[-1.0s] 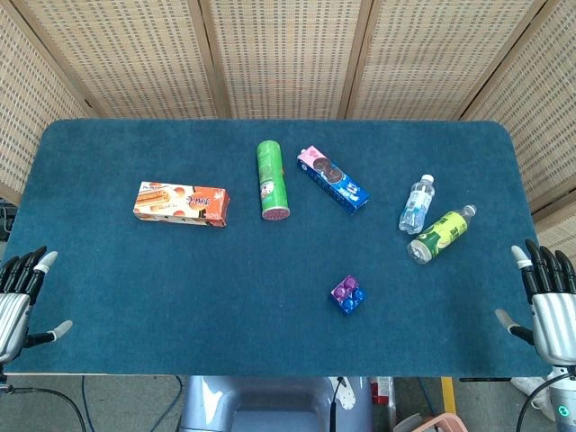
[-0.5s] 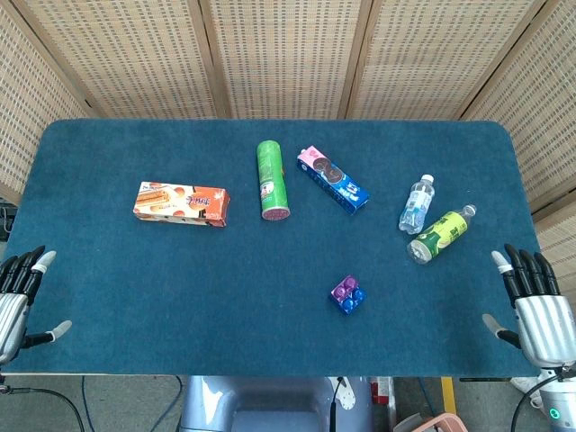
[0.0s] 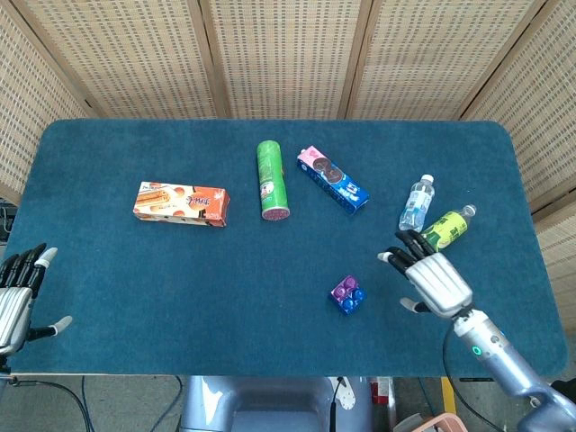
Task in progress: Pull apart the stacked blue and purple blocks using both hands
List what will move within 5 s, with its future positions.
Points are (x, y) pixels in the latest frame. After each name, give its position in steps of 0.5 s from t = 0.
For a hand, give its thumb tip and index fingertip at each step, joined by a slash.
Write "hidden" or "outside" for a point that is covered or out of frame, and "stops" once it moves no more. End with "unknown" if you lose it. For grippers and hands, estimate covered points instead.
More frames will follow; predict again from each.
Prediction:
blue block: (347, 296) (347, 296) (344, 294) (342, 294) (340, 294) (319, 277) (283, 240) (263, 233) (258, 234) (256, 236) (227, 229)
purple block: (345, 288) (345, 288) (342, 285) (340, 285) (340, 286) (324, 268) (295, 231) (277, 223) (273, 224) (271, 224) (288, 214)
left hand: (70, 319)/(56, 248) (71, 316)/(57, 247) (73, 317)/(59, 247) (72, 316)/(58, 247) (73, 317)/(59, 248) (84, 303)/(70, 234) (136, 270)/(133, 202) (205, 256)/(211, 191) (235, 258)/(245, 203) (250, 256)/(254, 211) (221, 248)/(220, 204)
right hand: (401, 301)/(379, 257) (340, 301)/(317, 274) (344, 294)/(323, 275) (348, 296)/(326, 275) (348, 294)/(332, 276) (331, 276)/(325, 260) (299, 241)/(302, 224) (280, 234)/(285, 217) (276, 236)/(281, 219) (273, 236)/(279, 219) (290, 225)/(297, 208)

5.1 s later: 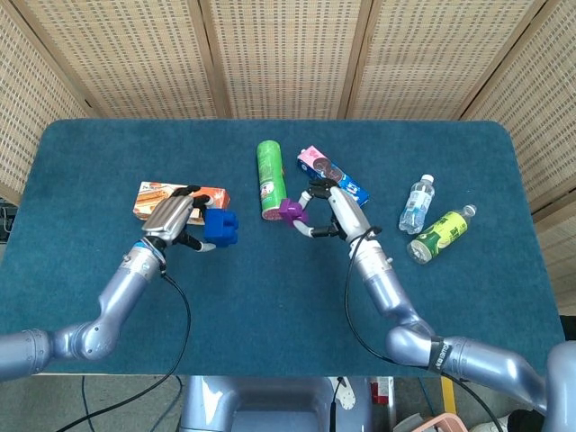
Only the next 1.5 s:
blue block: (220, 228) (158, 241) (137, 263) (137, 263)
purple block: (292, 212) (329, 242) (343, 261) (343, 261)
left hand: (214, 247)/(212, 202) (154, 254)/(155, 210) (136, 258)/(133, 194) (80, 271)/(51, 205)
right hand: (294, 222)/(301, 205) (331, 250)/(328, 228) (357, 267)/(336, 213) (412, 266)/(397, 211)

